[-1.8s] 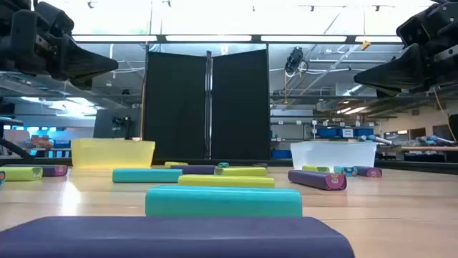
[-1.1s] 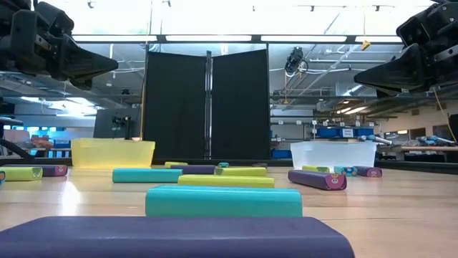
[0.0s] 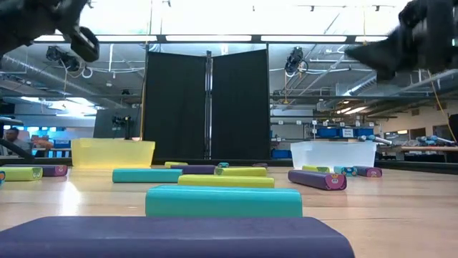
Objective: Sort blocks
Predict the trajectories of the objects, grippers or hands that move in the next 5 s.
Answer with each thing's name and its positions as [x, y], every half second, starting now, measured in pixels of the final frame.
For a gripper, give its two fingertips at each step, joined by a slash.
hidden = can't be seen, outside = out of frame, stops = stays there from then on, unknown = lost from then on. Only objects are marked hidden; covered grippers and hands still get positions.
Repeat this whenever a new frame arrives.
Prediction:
robot's left gripper: outside [121, 13]/[118, 8] [180, 97]/[178, 93] [163, 157]/[148, 162] [152, 191]/[139, 203] [156, 182]/[153, 186] [116, 15]/outside outside outside outside [104, 50]/[106, 41]
robot's right gripper: [344, 47]/[343, 49] outside outside/[310, 2] [303, 12]/[303, 15] [302, 14]/[302, 16] [302, 14]/[302, 16] [302, 13]/[302, 15] [302, 13]/[302, 16] [301, 14]/[301, 17] [274, 55]/[272, 60] [237, 106]/[234, 108]

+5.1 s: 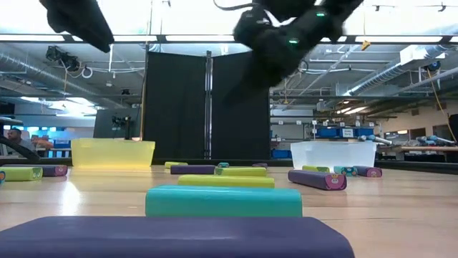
purple block: [193, 170] [193, 170] [193, 170] [193, 170] [193, 170] [193, 170] [193, 170] [192, 170] [195, 164] [235, 92] [296, 115]
robot's left gripper: [110, 51]/[114, 44] [112, 27]/[118, 17] [106, 28]/[111, 19] [100, 24]/[104, 16] [99, 27]/[101, 19] [99, 34]/[100, 27] [102, 30]/[104, 23] [102, 30]/[104, 23] [102, 30]/[104, 23] [127, 37]/[130, 35] [165, 96]/[165, 96]
robot's right gripper: [220, 101]/[221, 104] [177, 118]/[187, 121] [162, 142]/[176, 143] [168, 139]/[182, 141] [170, 111]/[183, 114] [185, 134]/[194, 133] [188, 155]/[191, 155] [197, 176]/[199, 174] [196, 161]/[197, 159] [238, 98]/[242, 98] [301, 124]/[307, 125]

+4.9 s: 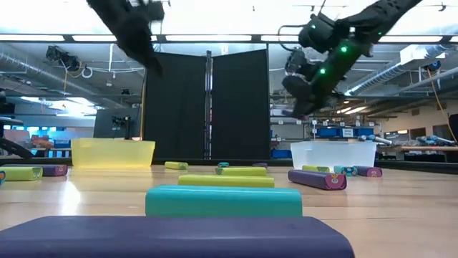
lime green block: [176, 166] [176, 166] [176, 166] [176, 166] [169, 166] [180, 138] hidden hidden hidden hidden hidden
robot's left gripper: [162, 78]/[162, 77] [175, 129]/[173, 130] [179, 146]/[167, 149] [183, 159]/[168, 163] [173, 170]/[165, 171] [183, 137]/[180, 138] [138, 117]/[141, 118] [125, 130]/[134, 131] [146, 109]/[153, 106] [158, 79]/[163, 72] [162, 73]/[165, 65]
robot's right gripper: [295, 119]/[301, 119] [308, 129]/[321, 129] [300, 125]/[315, 125] [293, 119]/[307, 120] [288, 114]/[302, 116] [286, 89]/[299, 93] [287, 73]/[299, 77] [287, 77]/[299, 83] [295, 66]/[299, 81] [392, 82]/[387, 111] outside

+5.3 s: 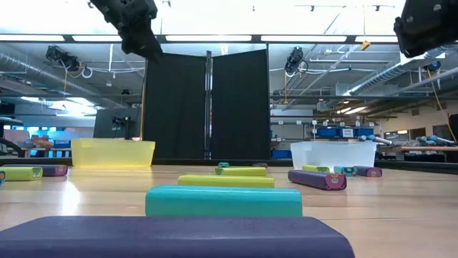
teal block: hidden hidden hidden hidden [345, 94] [146, 13] hidden hidden hidden hidden hidden
robot's left gripper: [157, 61]/[160, 52] [154, 52]/[157, 43] [154, 52]/[157, 43] [154, 52]/[157, 43] [152, 38]/[155, 28] [132, 13]/outside [130, 12]/outside [129, 12]/outside [131, 10]/outside [132, 8]/outside [132, 7]/outside
robot's right gripper: outside outside outside outside [281, 87]/[286, 95] outside/[119, 11] outside outside outside outside outside

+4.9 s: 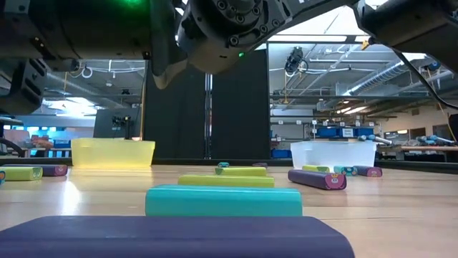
purple block: [36, 171] [36, 171] [36, 171] [36, 171] [36, 171] [36, 171] [36, 171] [36, 171] [36, 171] [36, 171] [66, 159]
robot's left gripper: [132, 7]/outside [131, 14]/outside [131, 35]/[132, 22] [127, 39]/[129, 27] [87, 109]/[80, 102] [80, 112]/[60, 107] [70, 138]/[37, 135] [67, 148]/[34, 151] [59, 163]/[27, 168] [55, 174]/[28, 180] [55, 174]/[45, 176]
robot's right gripper: outside outside outside [82, 35]/[82, 36] [270, 50]/[270, 50] [326, 37]/[327, 37] [336, 28]/[337, 29] stops

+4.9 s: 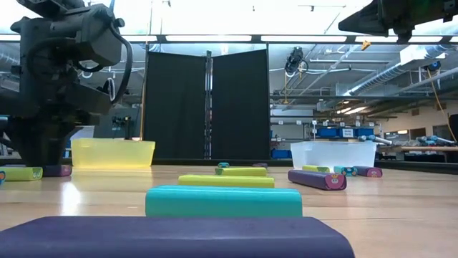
purple block: [40, 171] [171, 112] [285, 98] [326, 114] hidden hidden hidden hidden hidden hidden hidden
robot's left gripper: [53, 175]/[43, 178] [179, 110]/[179, 110] [293, 92]/[299, 90] [331, 105]/[337, 102] [323, 117]/[341, 109] [328, 61]/[330, 61] [264, 37]/[264, 36] [202, 38]/[202, 38] [181, 33]/[181, 33] [159, 20]/[159, 19] [150, 19]/[150, 18]
robot's right gripper: [338, 28]/[338, 28] outside outside outside outside outside outside outside [250, 59]/[250, 60] [221, 123]/[225, 124] [206, 144]/[220, 145]

